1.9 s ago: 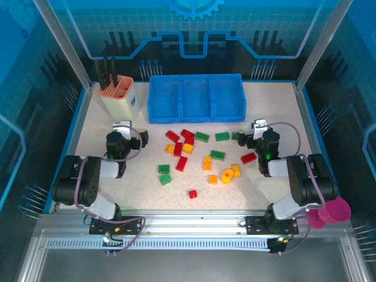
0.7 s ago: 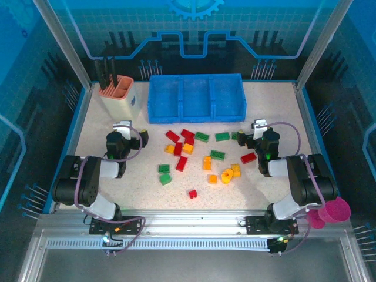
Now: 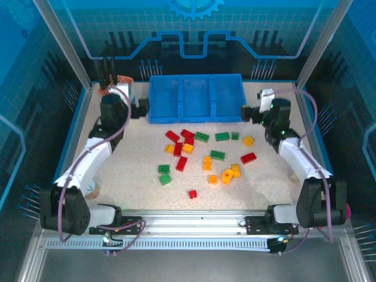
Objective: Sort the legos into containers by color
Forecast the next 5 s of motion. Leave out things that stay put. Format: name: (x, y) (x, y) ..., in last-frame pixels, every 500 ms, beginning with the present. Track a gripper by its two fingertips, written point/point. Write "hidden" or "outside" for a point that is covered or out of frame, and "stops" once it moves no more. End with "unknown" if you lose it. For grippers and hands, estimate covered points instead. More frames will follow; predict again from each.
small yellow square brick: (248, 141) (248, 141) (248, 141) (248, 141) (249, 143) (245, 135) (236, 121) (228, 107) (225, 102) stops
robot's left gripper: (122, 99)/(144, 100) (122, 104)/(145, 106) (128, 118)/(149, 119) (130, 118)/(150, 120) (130, 119)/(150, 121) (130, 119)/(150, 121) (131, 119)/(151, 121) (131, 118)/(151, 119) (132, 119)/(152, 121) (133, 119)/(153, 120) (135, 120)/(155, 121)
robot's right gripper: (245, 107)/(265, 104) (246, 116)/(264, 119) (242, 135)/(259, 139) (240, 140)/(255, 140) (242, 144)/(252, 142) (245, 142)/(251, 141) (233, 101)/(240, 99) (219, 100)/(224, 99) (218, 101)/(226, 99) (227, 110)/(237, 107) (239, 152)/(252, 157)

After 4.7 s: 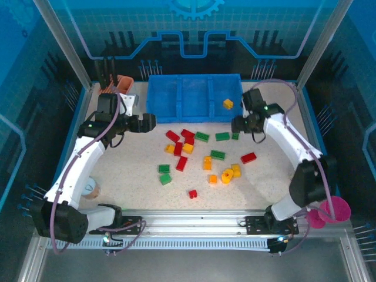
long red brick: (248, 158) (248, 158) (247, 157) (240, 150) (236, 146) hidden hidden (191, 112) stops
robot's left gripper: (133, 119)/(153, 120) (135, 121)/(155, 122) (135, 122)/(155, 123) (134, 122)/(154, 124) (132, 119)/(152, 121) (131, 127)/(152, 126) (148, 170)/(169, 167) (153, 180)/(172, 174) (154, 183)/(170, 178) (159, 181)/(167, 179) (151, 121)/(160, 118)
robot's right gripper: (236, 128)/(249, 128) (240, 154)/(253, 162) (244, 153)/(254, 165) (248, 159)/(252, 163) (213, 122)/(217, 121) (193, 105)/(197, 103) (191, 109)/(196, 106) (189, 109)/(196, 105) (192, 105)/(202, 99) (200, 113)/(211, 106) (220, 149)/(232, 144)

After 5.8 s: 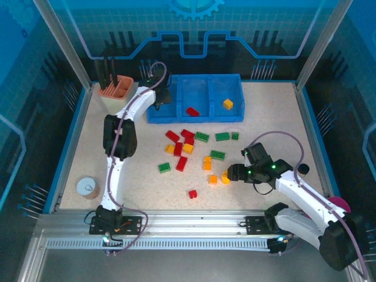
rounded yellow brick: (227, 176) (227, 176) (227, 175) (228, 173) (228, 169) (224, 146) (221, 127) (222, 118) (222, 109) stops
robot's left gripper: (157, 101)/(164, 100) (157, 105)/(167, 103) (154, 101)/(168, 99) (149, 81)/(165, 78) (136, 93)/(154, 90) (119, 109)/(138, 105) (118, 117)/(138, 114) (115, 126)/(136, 124) (129, 142)/(148, 140) (148, 161)/(166, 159) (156, 165)/(173, 162)
robot's right gripper: (230, 174)/(244, 176) (229, 178)/(243, 183) (226, 177)/(239, 183) (220, 171)/(233, 177) (226, 175)/(232, 176) (216, 153)/(223, 152) (221, 108)/(227, 107) (220, 104)/(225, 102) (218, 105)/(227, 103) (220, 93)/(231, 90) (219, 113)/(231, 110)

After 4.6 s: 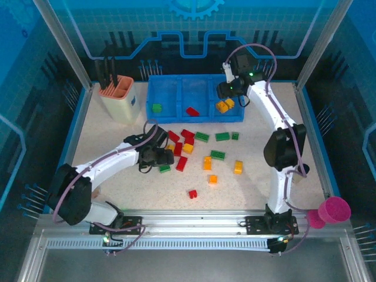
green rectangular brick: (164, 168) (164, 168) (163, 168) (164, 166) hidden hidden hidden (168, 107) stops
robot's left gripper: (151, 163)/(169, 160) (157, 166)/(173, 163) (158, 168)/(168, 166) (159, 144)/(169, 142) (154, 98)/(163, 97) (157, 99)/(165, 98) (155, 100)/(168, 98) (156, 91)/(170, 89) (158, 81)/(173, 80) (141, 97)/(160, 96) (115, 118)/(136, 118)
robot's right gripper: (220, 94)/(231, 91) (221, 118)/(233, 115) (220, 140)/(232, 137) (207, 167)/(219, 162) (195, 183)/(210, 177) (194, 192)/(212, 184) (192, 192)/(210, 184) (187, 197)/(203, 189) (188, 199)/(200, 192) (195, 185)/(201, 182) (192, 114)/(197, 111)

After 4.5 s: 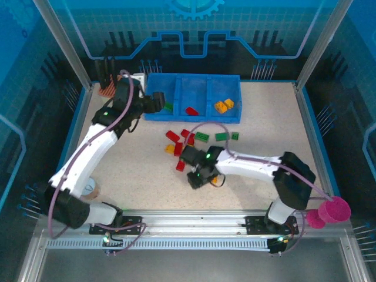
robot's left gripper: (141, 98)/(160, 97) (114, 118)/(136, 118) (111, 127)/(133, 127) (114, 129)/(137, 127) (115, 126)/(138, 122) (116, 126)/(140, 123) (116, 133)/(139, 131) (116, 133)/(139, 131) (117, 133)/(140, 131) stops
robot's right gripper: (195, 184)/(201, 181) (192, 113)/(197, 110) (185, 106)/(190, 102) (190, 103)/(196, 99) (187, 111)/(195, 105) (177, 127)/(185, 117) (179, 138)/(186, 130) (181, 138)/(187, 131) (183, 139)/(189, 132) (187, 140)/(194, 132) (185, 139)/(194, 129)

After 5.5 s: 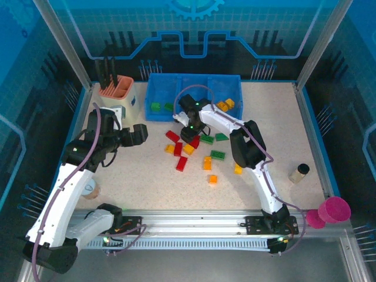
long yellow brick: (239, 167) (239, 167) (239, 167) (239, 167) (239, 167) (239, 167) (239, 167) (239, 167) (239, 141) (231, 114) (227, 110)
long red brick: (193, 137) (194, 136) (194, 131) hidden hidden hidden (193, 100) stops
robot's right gripper: (187, 140)/(194, 133) (190, 141)/(194, 137) (189, 128)/(193, 124) (187, 102)/(192, 98) (186, 106)/(192, 101) (204, 119)/(216, 113) (234, 157)/(250, 159) (234, 166)/(245, 167) (236, 150)/(242, 150) (228, 109)/(233, 108) (223, 110)/(230, 108)

